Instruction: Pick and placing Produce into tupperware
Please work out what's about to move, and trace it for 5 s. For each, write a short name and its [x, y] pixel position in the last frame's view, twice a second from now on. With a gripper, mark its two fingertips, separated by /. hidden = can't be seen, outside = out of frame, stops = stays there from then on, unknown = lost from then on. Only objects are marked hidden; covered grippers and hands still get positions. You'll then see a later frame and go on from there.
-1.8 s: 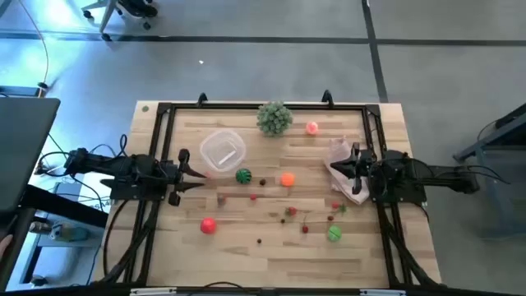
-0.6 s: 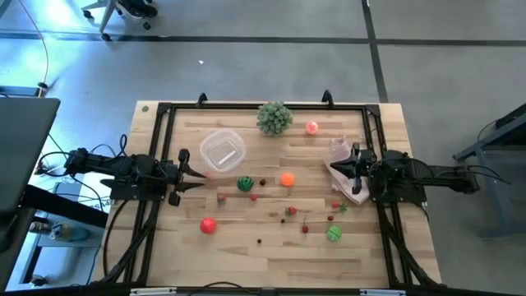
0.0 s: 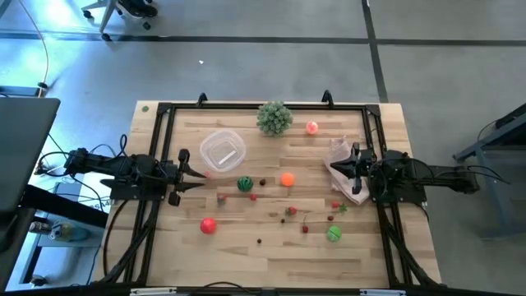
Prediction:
clear plastic container: [223, 150] [223, 150] [223, 150] [223, 150] [223, 150] [223, 150] [223, 150] [223, 151] [227, 157] [235, 169] [241, 176]
toy watermelon: [245, 183] [244, 179] [243, 176] [244, 179] [245, 182] [245, 183] [244, 179] [244, 177] [245, 181] [251, 195] [256, 207]
red raspberry: [253, 197] [253, 197] [253, 197] [253, 197] [253, 197] [253, 197] [253, 197] [253, 197] [253, 197] [260, 203] [269, 200]
robot's left gripper: [206, 179]/[205, 184] [206, 179]/[205, 184] [206, 177]/[205, 183] [204, 173]/[203, 179] [192, 150]/[192, 156] [204, 128]/[207, 134] [229, 130]/[232, 134] [232, 149]/[234, 153] [237, 164]/[239, 168] [247, 180]/[248, 184] [253, 182]/[253, 186]
robot's right gripper: [331, 165]/[331, 165] [331, 165]/[331, 165] [331, 163]/[331, 163] [333, 154]/[333, 154] [339, 148]/[339, 148] [341, 145]/[341, 145] [340, 146]/[340, 146] [338, 148]/[338, 148] [337, 149]/[337, 149] [335, 151]/[335, 151] [335, 154]/[335, 154]

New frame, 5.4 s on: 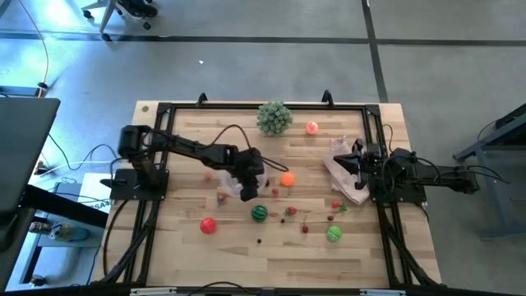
clear plastic container: [244, 178] [252, 184] [255, 188] stops
dark blackberry: [267, 183] [276, 178] stops
robot's left gripper: [258, 184]/[259, 189] [265, 192]/[265, 197] [264, 199]/[264, 204] [266, 196]/[265, 201] [257, 165]/[257, 171] [221, 133]/[222, 139] [211, 149]/[212, 154] [199, 143]/[201, 147] [200, 155]/[203, 158] [199, 164]/[203, 166] [199, 164]/[202, 167]

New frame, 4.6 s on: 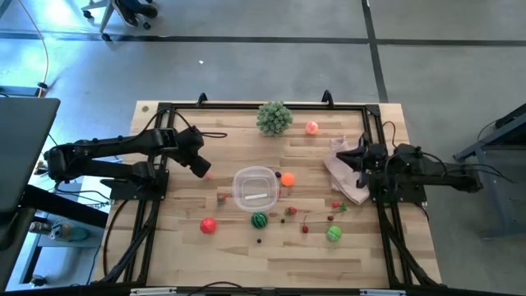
robot's left gripper: [199, 164]/[203, 166] [199, 164]/[202, 167] [199, 164]/[203, 167] [200, 161]/[204, 162] [202, 170]/[206, 170] [207, 172]/[211, 172] [208, 174]/[213, 174] stops

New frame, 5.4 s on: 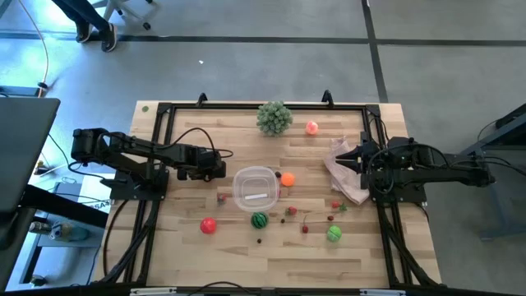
robot's left gripper: [208, 177]/[213, 177] [215, 173]/[220, 173] [234, 165]/[239, 167] [249, 178]/[253, 181] [248, 181]/[252, 184] [249, 185]/[250, 190] [249, 188]/[250, 194] [248, 185]/[250, 196] [248, 183]/[250, 195] [219, 170]/[229, 179] [207, 181]/[220, 184]

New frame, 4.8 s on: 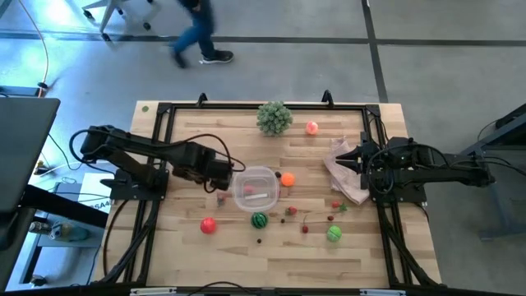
robot's left gripper: [201, 177]/[213, 181] [213, 186]/[225, 190] [214, 195]/[226, 198] [214, 198]/[226, 201] [216, 198]/[227, 201] [216, 197]/[227, 201] [219, 197]/[225, 199] [219, 197]/[225, 199] [219, 196]/[225, 199] [228, 182]/[234, 184] [246, 177]/[252, 180]

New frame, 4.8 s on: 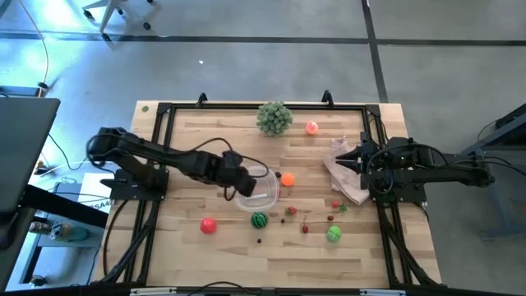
robot's left gripper: [238, 176]/[244, 179] [249, 179]/[255, 183] [248, 181]/[253, 184] [248, 181]/[253, 185] [246, 180]/[254, 186] [239, 178]/[249, 184] [219, 193]/[232, 194] [200, 198]/[216, 199] [196, 214]/[212, 216] [197, 221]/[217, 226] [197, 225]/[218, 230]

